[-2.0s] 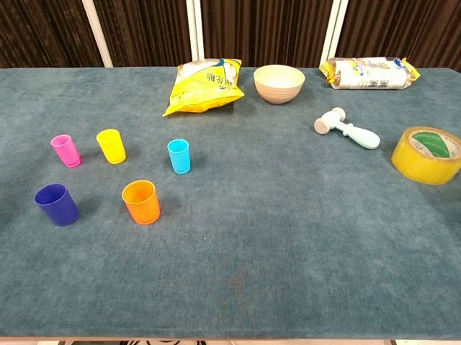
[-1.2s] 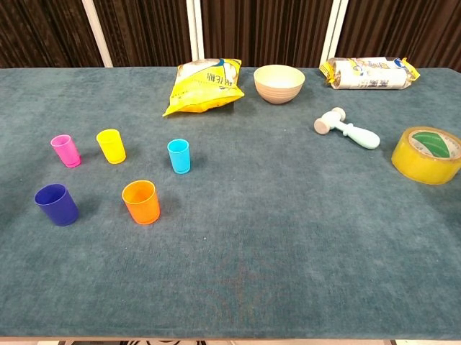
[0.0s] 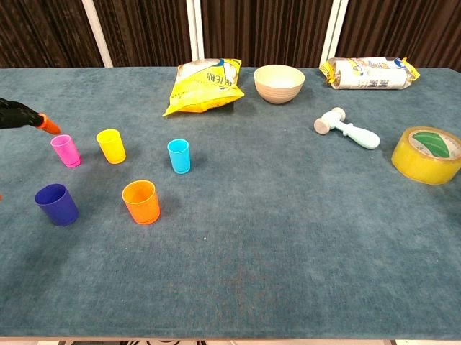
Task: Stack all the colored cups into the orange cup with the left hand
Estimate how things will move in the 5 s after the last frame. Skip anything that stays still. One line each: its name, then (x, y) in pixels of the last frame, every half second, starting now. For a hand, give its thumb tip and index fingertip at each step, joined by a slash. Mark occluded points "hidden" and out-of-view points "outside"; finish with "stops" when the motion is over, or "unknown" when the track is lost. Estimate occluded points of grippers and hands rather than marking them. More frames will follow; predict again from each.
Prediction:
dark blue cup: (57, 205) (57, 205) (57, 205) (57, 205) (58, 206) (63, 171) (117, 144) (128, 165) (130, 175) (141, 201) (141, 201)
five-fingered robot hand: (1, 197)/(59, 132) (27, 215)/(81, 164) (36, 215)/(73, 182) (38, 211)/(68, 186) (43, 208)/(67, 189) (50, 174)/(72, 153) (102, 148)/(125, 127) (114, 167)/(136, 147) (116, 178)/(139, 158) (112, 175)/(157, 134) (95, 137)/(137, 89)

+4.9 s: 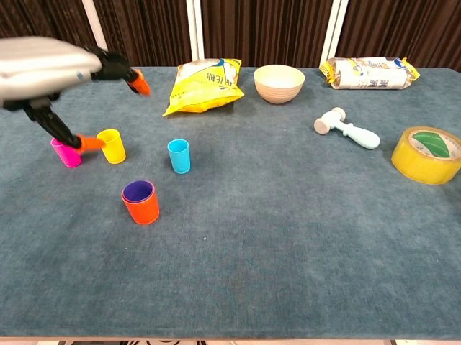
yellow cup: (112, 146) (112, 146) (112, 146) (112, 146) (111, 147) (111, 145) (118, 134) (137, 143) (140, 160) (136, 172) (138, 188)
five-fingered robot hand: (104, 144)/(148, 94) (70, 119)/(104, 73) (85, 133)/(115, 97) (97, 147)/(120, 119) (101, 151)/(117, 130) (103, 146)/(116, 132) (111, 134)/(124, 120) (128, 144)/(146, 128) (129, 161)/(151, 145) (125, 173)/(147, 157) (122, 182)/(159, 151)

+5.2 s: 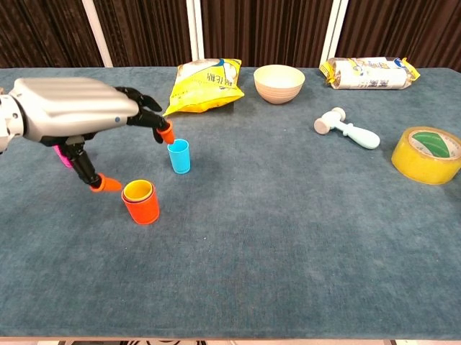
light blue cup: (179, 156) (179, 156) (179, 156) (179, 156) (179, 156) (178, 148) (157, 144) (125, 147) (120, 163) (134, 176) (140, 184)
five-fingered robot hand: (121, 187)/(172, 142) (144, 133)/(179, 88) (166, 147)/(194, 110) (174, 160)/(197, 134) (175, 158)/(190, 141) (174, 149)/(186, 135) (152, 145)/(167, 130) (117, 146)/(137, 132) (111, 163)/(133, 148) (124, 178)/(147, 162) (120, 174)/(154, 148)

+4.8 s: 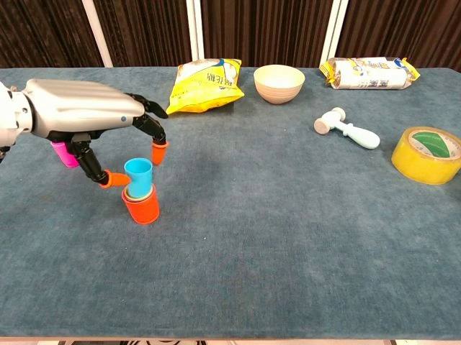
light blue cup: (139, 178) (140, 194) stops
pink cup: (66, 151) (66, 151) (66, 151) (66, 151) (66, 151) (66, 151) (66, 152) (70, 143) (98, 137) (130, 154) (135, 164)
five-fingered robot hand: (130, 180)/(156, 164) (104, 166)/(152, 125) (60, 150)/(97, 114) (45, 147)/(71, 121) (52, 150)/(69, 134) (53, 151)/(69, 136) (56, 151)/(69, 138) (60, 142)/(72, 130) (86, 135)/(101, 122) (116, 151)/(134, 137) (122, 161)/(140, 148)

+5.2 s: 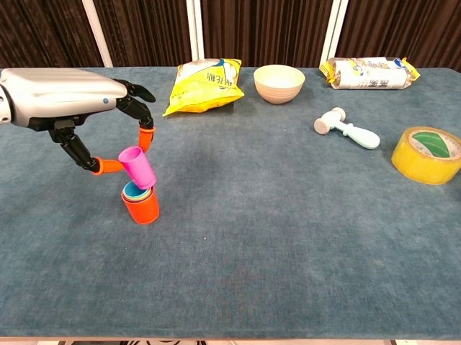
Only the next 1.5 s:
pink cup: (138, 167) (131, 172) (133, 185) (140, 198)
five-fingered robot hand: (124, 165)/(143, 152) (117, 169)/(136, 157) (112, 183)/(136, 164) (73, 150)/(117, 92)

